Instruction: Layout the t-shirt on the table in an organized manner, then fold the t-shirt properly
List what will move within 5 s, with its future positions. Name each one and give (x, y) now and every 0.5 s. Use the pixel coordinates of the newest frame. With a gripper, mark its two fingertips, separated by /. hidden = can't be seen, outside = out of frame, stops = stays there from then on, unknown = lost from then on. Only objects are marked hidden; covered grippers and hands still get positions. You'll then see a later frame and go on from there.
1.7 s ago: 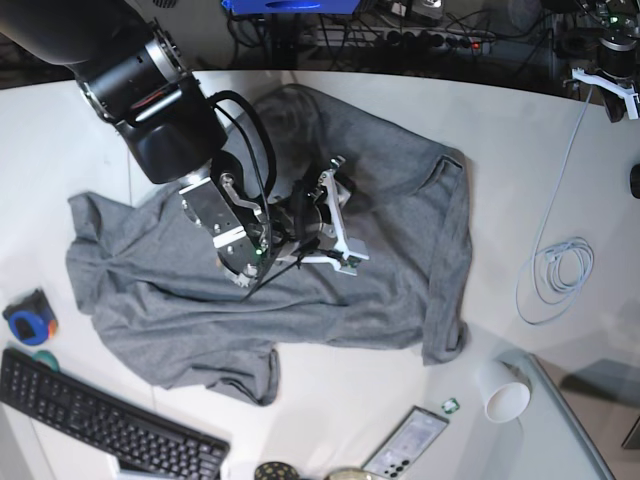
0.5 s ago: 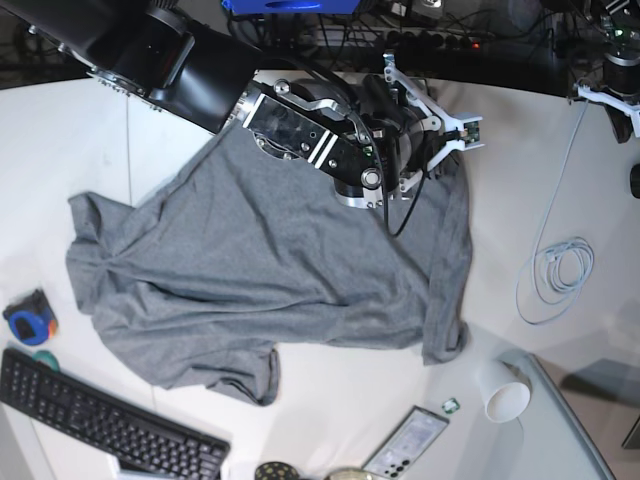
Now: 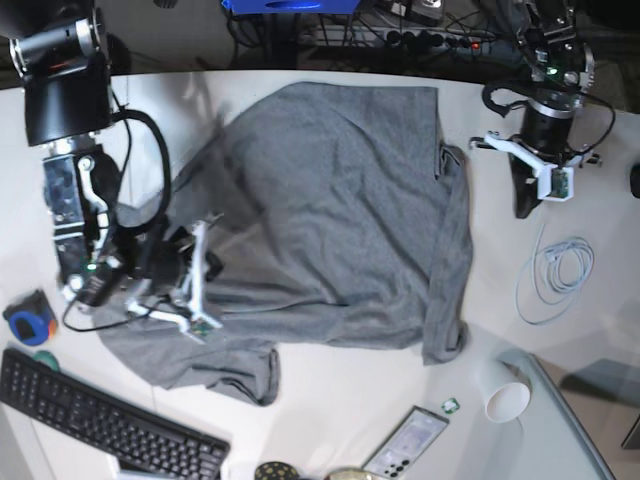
grey t-shirt: (294, 238) (295, 238) (296, 238) (294, 237) (285, 231) (279, 226) (281, 225) (283, 223) (282, 221) (279, 222) (270, 232)
robot's left gripper: (516, 217)/(515, 217) (426, 219)/(425, 219) (440, 225)/(440, 225) (442, 236)/(442, 236) (453, 238)/(453, 238) (411, 226)/(411, 226) (409, 168)/(408, 168) (458, 134)/(458, 134) (477, 159)/(476, 158) (466, 233)/(466, 233) (431, 286)/(431, 286)
robot's right gripper: (222, 275)/(221, 276) (83, 272)/(81, 272) (108, 233)/(76, 237) (88, 212)/(87, 212) (81, 162)/(79, 162) (66, 165)/(56, 168) (91, 254)/(69, 257) (97, 226)/(92, 226) (96, 185)/(91, 186) (88, 276)/(84, 276) (94, 215)/(89, 215)

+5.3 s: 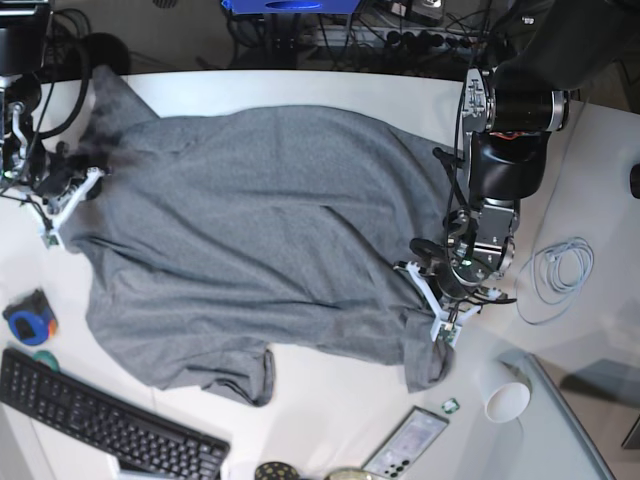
grey t-shirt: (265, 240) (266, 240) (266, 240) (266, 240) (265, 240) (265, 239) (265, 239) (266, 239) (267, 234) (267, 226) (257, 246)
robot's left gripper: (431, 302)/(431, 302) (492, 324)/(492, 324) (570, 177)/(530, 196) (517, 170)/(478, 184) (476, 184)/(441, 193) (459, 176)/(458, 176) (463, 176)/(462, 176) (466, 176)/(465, 176) (468, 160)/(467, 160) (509, 154)/(507, 154) (505, 141)/(504, 141)
robot's right gripper: (96, 196)/(91, 196) (53, 233)/(47, 232) (54, 173)/(17, 166) (57, 174)/(19, 168) (57, 167)/(20, 160) (86, 145)/(55, 133) (91, 144)/(61, 132) (116, 148)/(90, 141) (98, 129)/(97, 129) (68, 131)/(67, 131) (61, 119)/(60, 120)

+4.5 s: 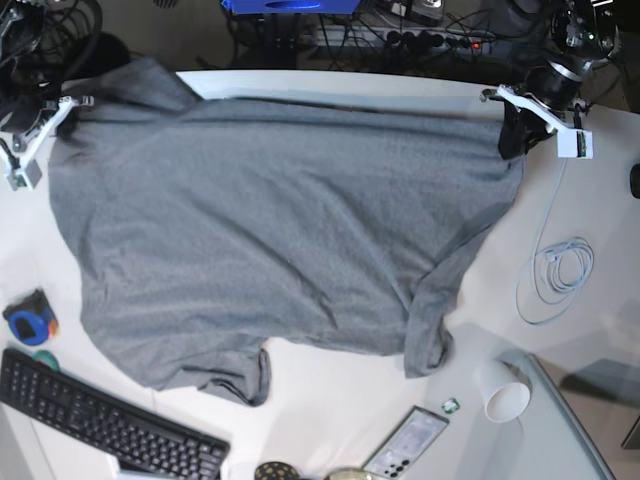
grey t-shirt: (267, 226) (257, 246) (248, 266) (244, 284) (245, 301) (245, 317) (252, 300) (263, 261) (264, 256) stops
robot's left gripper: (509, 154)/(507, 154) (505, 141)/(504, 141) (511, 216)/(510, 216) (459, 344)/(457, 343) (463, 471)/(462, 471) (481, 427)/(479, 426) (482, 224)/(480, 223) (476, 177)/(475, 177) (478, 157)/(475, 155) (524, 186)/(523, 185) (474, 176)/(474, 176)
robot's right gripper: (68, 131)/(67, 131) (61, 119)/(60, 120) (28, 207)/(27, 207) (57, 334)/(57, 334) (47, 470)/(46, 470) outside (62, 199)/(62, 199) (72, 151)/(72, 151) (70, 145)/(37, 152) (69, 211)/(47, 213) (87, 225)/(86, 225)

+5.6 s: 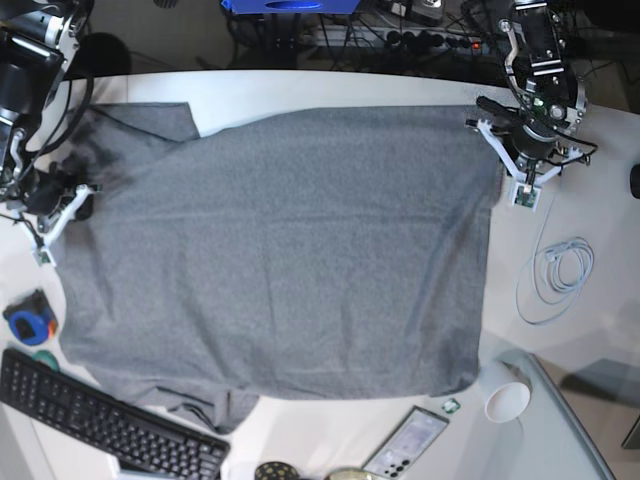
grey t-shirt: (271, 252) (275, 251) (275, 251) (271, 247) (270, 246) (270, 246) (270, 246) (270, 246) (271, 253) (271, 262) (271, 273)
robot's left gripper: (514, 175)/(514, 175) (498, 198)/(498, 198) (487, 218)/(487, 218) (478, 164)/(478, 164) (537, 151)/(537, 151) (528, 122)/(527, 122) (525, 97)/(491, 101) (508, 121)/(476, 126) (484, 122)/(482, 122) (504, 143)/(502, 143) (507, 223)/(505, 223)
robot's right gripper: (86, 215)/(85, 215) (86, 215)/(85, 215) (86, 213)/(85, 213) (80, 211)/(69, 214) (86, 134)/(40, 140) (95, 118)/(66, 120) (95, 118)/(66, 120) (95, 117)/(66, 120) (80, 114)/(78, 114) (64, 133)/(63, 133) (88, 226)/(86, 226)

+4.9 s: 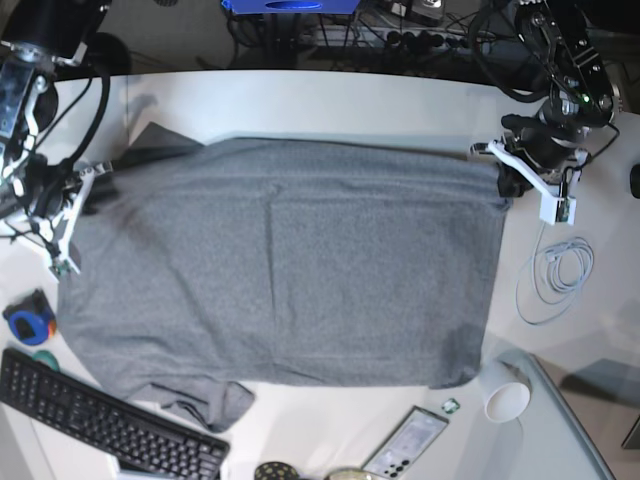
grey t-shirt: (272, 270) (268, 284) (265, 297) (267, 303) (267, 303) (267, 303) (267, 303) (267, 303) (267, 303) (271, 301) (283, 293)
robot's left gripper: (505, 196)/(503, 196) (483, 270)/(481, 270) (473, 290)/(471, 290) (477, 303)/(476, 304) (470, 309)/(468, 309) (537, 320)/(492, 333) (494, 253)/(494, 253) (526, 218)/(525, 218) (477, 260)/(477, 260) (488, 258)/(488, 258) (511, 271)/(511, 271)
robot's right gripper: (79, 212)/(78, 213) (99, 270)/(97, 271) (113, 306)/(111, 306) (130, 312)/(129, 313) (135, 320)/(126, 322) (76, 322)/(42, 327) (72, 261)/(37, 260) (58, 260)/(24, 245) (72, 274)/(51, 271) (74, 259)/(72, 259) (71, 274)/(69, 274)

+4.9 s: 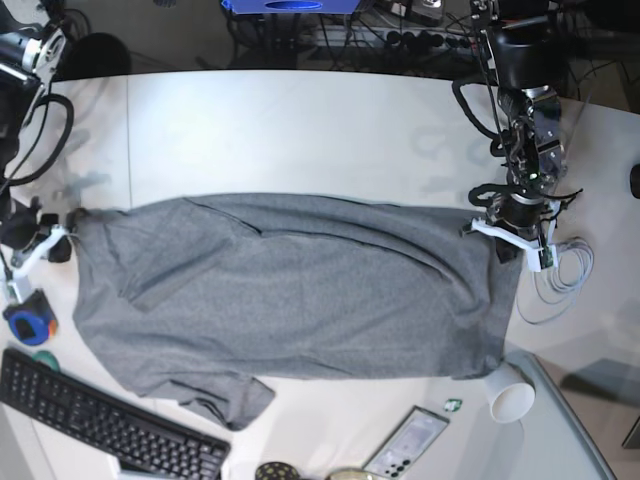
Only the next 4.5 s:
robot's left gripper: (504, 259)/(504, 259) (561, 214)/(561, 214) (585, 190)/(585, 190) (585, 193)/(585, 193) (585, 191)/(585, 191) (581, 174)/(581, 174) (557, 210)/(530, 221) (534, 220)/(511, 234) (527, 229)/(508, 246) (529, 211)/(509, 228)
robot's right gripper: (66, 264)/(64, 264) (172, 223)/(147, 231) (192, 218)/(167, 224) (189, 229)/(183, 230) (208, 282)/(207, 283) (251, 338)/(236, 344) (183, 286)/(148, 300) (95, 226)/(61, 225) (93, 210)/(70, 191) (95, 211)/(71, 192)

